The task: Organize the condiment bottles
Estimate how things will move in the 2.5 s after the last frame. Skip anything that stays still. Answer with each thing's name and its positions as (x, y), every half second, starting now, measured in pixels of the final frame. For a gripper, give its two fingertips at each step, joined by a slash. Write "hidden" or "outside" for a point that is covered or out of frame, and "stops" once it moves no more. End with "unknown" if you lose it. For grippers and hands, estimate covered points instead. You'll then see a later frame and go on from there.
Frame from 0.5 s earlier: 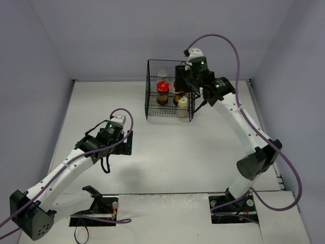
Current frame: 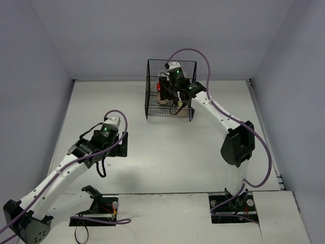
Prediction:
pink-capped spice bottle: (162, 97) (161, 103) stops
robot's left gripper: (109, 148)/(126, 150) (107, 149)/(123, 150) (105, 150)/(122, 151) (99, 149)/(116, 150) (93, 148)/(111, 149) (87, 148)/(105, 147)
robot's right gripper: (161, 96)/(169, 94) (159, 105)/(166, 104) (154, 102)/(169, 100) (166, 87)/(184, 85) (198, 111)/(219, 111) (209, 122)/(230, 123)

